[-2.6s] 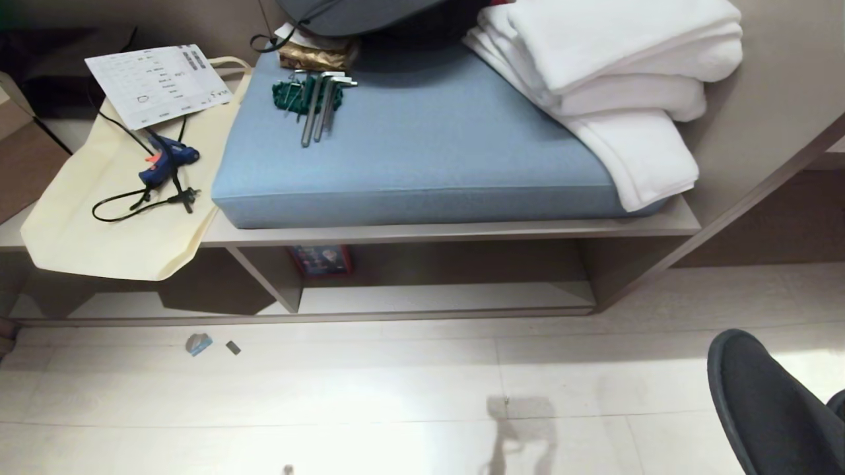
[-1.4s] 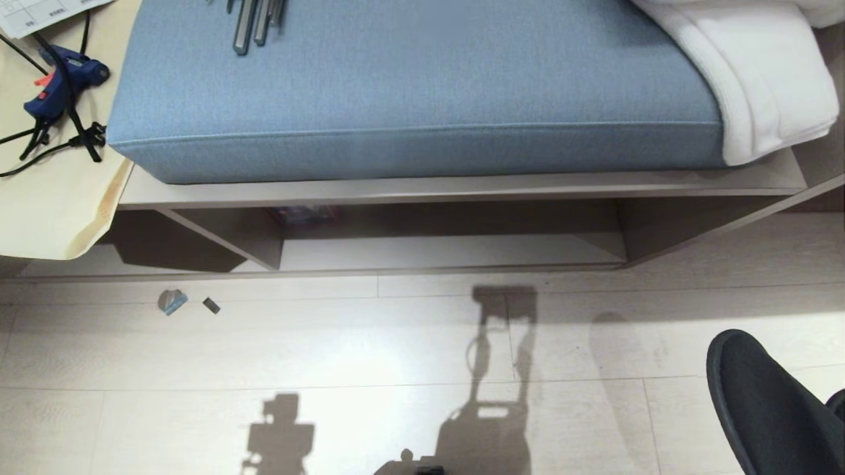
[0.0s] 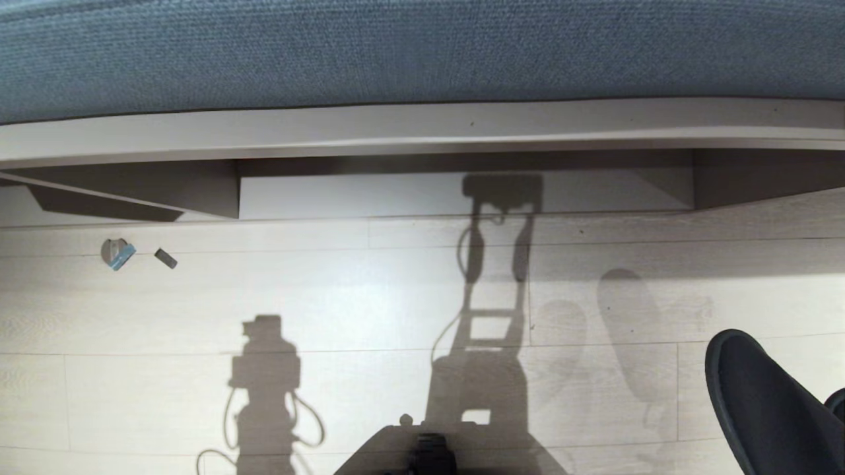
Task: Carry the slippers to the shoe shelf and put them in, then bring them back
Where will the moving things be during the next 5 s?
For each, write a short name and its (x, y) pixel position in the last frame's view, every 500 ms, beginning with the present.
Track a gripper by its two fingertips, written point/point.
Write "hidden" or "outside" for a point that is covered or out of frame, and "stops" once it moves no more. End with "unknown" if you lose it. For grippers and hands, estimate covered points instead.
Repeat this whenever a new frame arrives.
dark slipper: (805, 462) (804, 462) (800, 462) (788, 413) (775, 365) (754, 324) (716, 305) (691, 283) (674, 248) (655, 213) (639, 177)
dark slipper: (842, 435) (842, 435) (841, 435) (842, 393) (842, 351) (840, 319) (823, 310) (801, 302) (781, 281) (754, 248) (733, 211)
robot's right gripper: outside outside outside outside outside (830, 314)/(833, 313) (771, 280)/(773, 279) (731, 276)/(733, 275) (719, 246)/(722, 246) (708, 199)/(711, 198) (687, 165)/(690, 164)

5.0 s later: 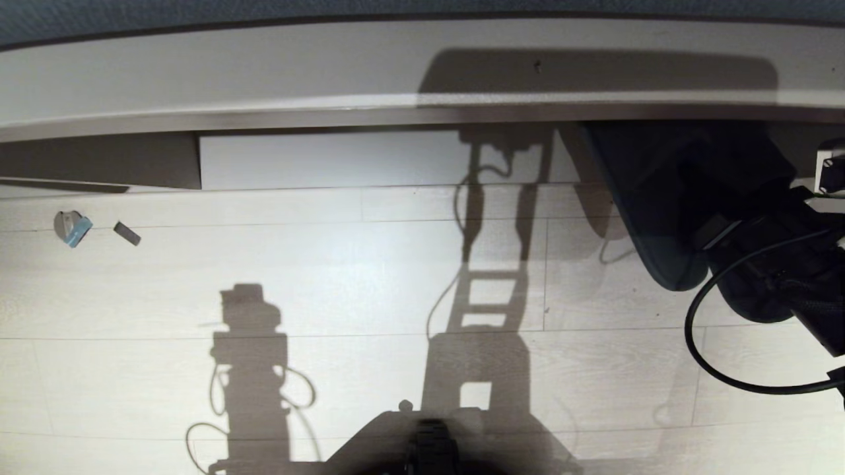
dark slipper: (639, 177) (628, 151) (623, 135) (621, 116) (621, 106) (619, 102) (617, 92) (616, 88) (610, 89) (605, 92) (603, 94)
dark slipper: (733, 211) (715, 180) (704, 161) (695, 140) (692, 133) (689, 128) (685, 119) (682, 114) (677, 117) (678, 122) (682, 125)
robot's right gripper: (687, 165)/(690, 164) (677, 134)/(680, 133) (667, 119)/(670, 118) (663, 98)/(666, 98) (669, 87)/(671, 87) (667, 83)/(670, 83) (666, 68)/(668, 67) (666, 59)/(668, 59) (657, 64)/(673, 61) (633, 79)/(682, 68) (617, 109)/(675, 93)

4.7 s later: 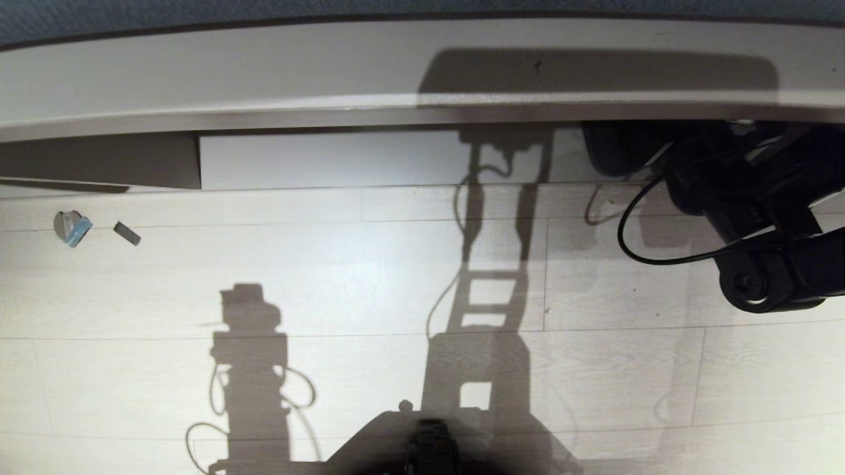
dark slipper: (603, 94) (603, 94) (603, 94) (602, 94) (600, 94) (599, 94) (598, 96) (600, 98) (605, 104) (609, 110) (610, 113)
robot's right gripper: (622, 98)/(676, 84) (618, 114)/(680, 96) (623, 124)/(691, 100) (618, 105)/(685, 77) (600, 106)/(661, 77) (600, 123)/(663, 89) (608, 119)/(679, 84) (611, 128)/(685, 94) (622, 129)/(702, 96) (620, 143)/(699, 110) (629, 142)/(711, 108)

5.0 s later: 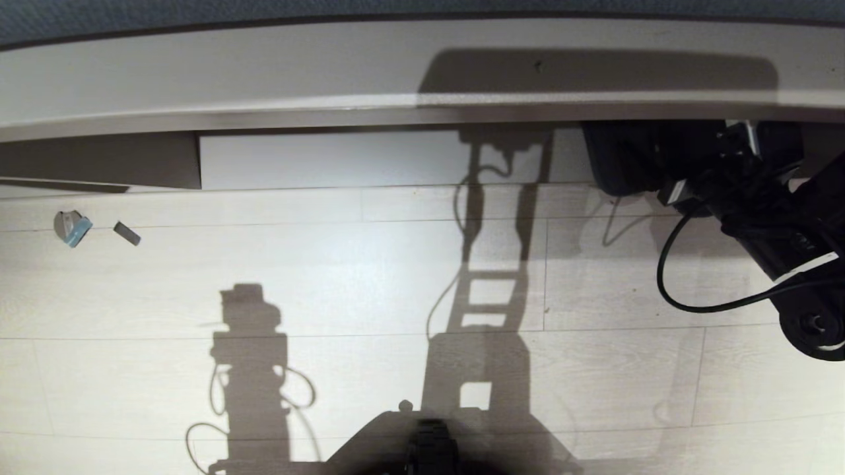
dark slipper: (610, 113) (610, 113) (610, 113) (610, 113) (610, 113) (610, 113) (610, 113) (610, 113) (604, 119) (581, 146) (559, 172)
dark slipper: (691, 132) (691, 132) (691, 132) (691, 132) (691, 132) (691, 132) (691, 132) (691, 132) (683, 136) (650, 160) (620, 184)
robot's right gripper: (629, 142)/(711, 108) (637, 163)/(719, 129) (648, 207)/(731, 168) (697, 246)/(777, 210) (834, 327)/outside outside outside outside outside stops

